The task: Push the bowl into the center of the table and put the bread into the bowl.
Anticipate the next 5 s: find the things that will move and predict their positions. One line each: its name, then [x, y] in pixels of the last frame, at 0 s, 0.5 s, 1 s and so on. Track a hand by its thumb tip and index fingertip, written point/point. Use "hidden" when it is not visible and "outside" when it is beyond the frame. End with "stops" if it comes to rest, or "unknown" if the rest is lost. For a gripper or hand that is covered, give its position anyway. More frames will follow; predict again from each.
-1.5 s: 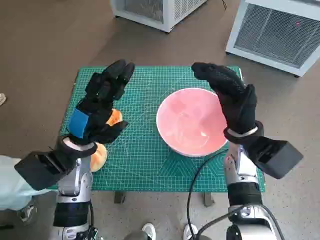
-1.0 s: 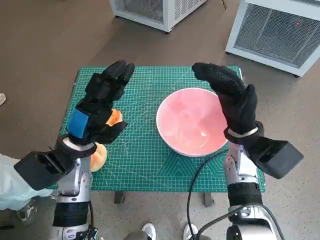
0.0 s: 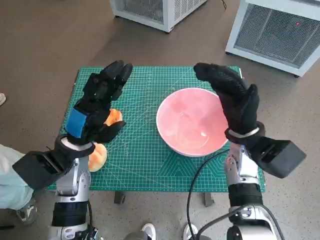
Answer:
pink bowl: [194, 122] [194, 122] [194, 122] [194, 122] [194, 122] [191, 123] [176, 124] [171, 125] [165, 125] [161, 126] [159, 126]
hand on the left: [124, 122]/[130, 65] [123, 122]/[129, 65] [123, 122]/[128, 65] [122, 122]/[128, 65] [120, 122]/[125, 64] [117, 123]/[122, 65] [113, 127]/[117, 68] [108, 129]/[109, 71] [103, 132]/[102, 74] [100, 133]/[97, 76] [103, 128]/[102, 71]
hand on the right: [254, 86]/[195, 67] [260, 86]/[214, 71] [267, 86]/[232, 75] [271, 87]/[246, 80] [263, 90]/[239, 85] [255, 88]/[231, 83] [241, 80]/[216, 76] [233, 75]/[208, 73] [226, 71]/[201, 70] [223, 66]/[196, 64] [234, 56]/[202, 48]

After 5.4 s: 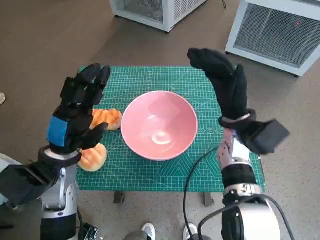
hand on the left: [106, 125]/[107, 67] [111, 122]/[115, 62] [117, 119]/[121, 55] [121, 116]/[124, 49] [119, 114]/[118, 50] [107, 117]/[107, 61] [101, 123]/[105, 76] [103, 128]/[108, 89] [105, 132]/[110, 100] [105, 132]/[108, 105] [104, 132]/[108, 106]
hand on the right: [240, 66]/[190, 52] [246, 79]/[187, 61] [246, 80]/[186, 63] [246, 79]/[186, 63] [247, 79]/[186, 63] [247, 79]/[188, 64] [249, 80]/[191, 64] [250, 80]/[191, 64] [250, 80]/[191, 64] [251, 80]/[191, 65] [252, 82]/[191, 66]

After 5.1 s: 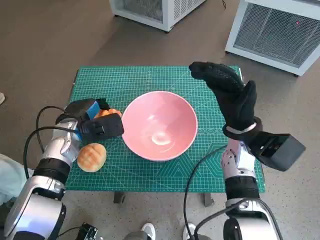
oblong ridged bread: [103, 119] [109, 108] [115, 96] [136, 108] [162, 127] [159, 133] [156, 130] [158, 128] stops
hand on the left: [104, 131]/[109, 106] [107, 120]/[115, 93] [109, 108]/[121, 80] [128, 118]/[144, 93] [150, 133]/[172, 112] [149, 139]/[174, 110] [139, 145]/[165, 105] [113, 155]/[135, 106] [83, 171]/[103, 120] [79, 179]/[98, 130] [86, 178]/[102, 134]
hand on the right: [252, 82]/[190, 66] [252, 82]/[190, 66] [252, 82]/[190, 66] [252, 84]/[191, 68] [253, 86]/[191, 70] [255, 87]/[194, 70] [256, 87]/[194, 70] [253, 88]/[192, 71] [252, 89]/[191, 72] stops

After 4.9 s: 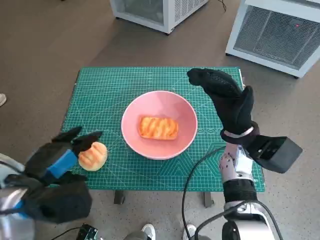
round bread bun: [92, 157] [92, 157] [91, 155] [89, 150] [87, 145] [94, 127] [122, 104] [148, 110] [158, 119] [160, 127] [160, 141]
hand on the left: [86, 179]/[102, 134] [90, 174]/[106, 136] [92, 170]/[108, 136] [91, 165]/[105, 134] [89, 160]/[102, 132] [96, 142]/[111, 115] [120, 119]/[139, 93] [144, 124]/[166, 102] [156, 133]/[178, 110] [158, 139]/[180, 105] [157, 134]/[171, 85]
hand on the right: [249, 88]/[189, 73] [251, 87]/[191, 72] [252, 86]/[192, 72] [253, 86]/[192, 72] [253, 86]/[193, 72] [254, 87]/[193, 72] [254, 88]/[195, 74] [256, 90]/[196, 75] [259, 91]/[199, 75] stops

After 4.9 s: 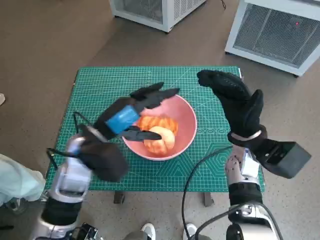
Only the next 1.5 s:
hand on the left: [161, 137]/[178, 90] [142, 120]/[139, 64] [124, 112]/[119, 53] [117, 112]/[118, 54]
hand on the right: [259, 91]/[199, 74] [260, 86]/[198, 69] [260, 82]/[195, 64] [261, 79]/[195, 61]

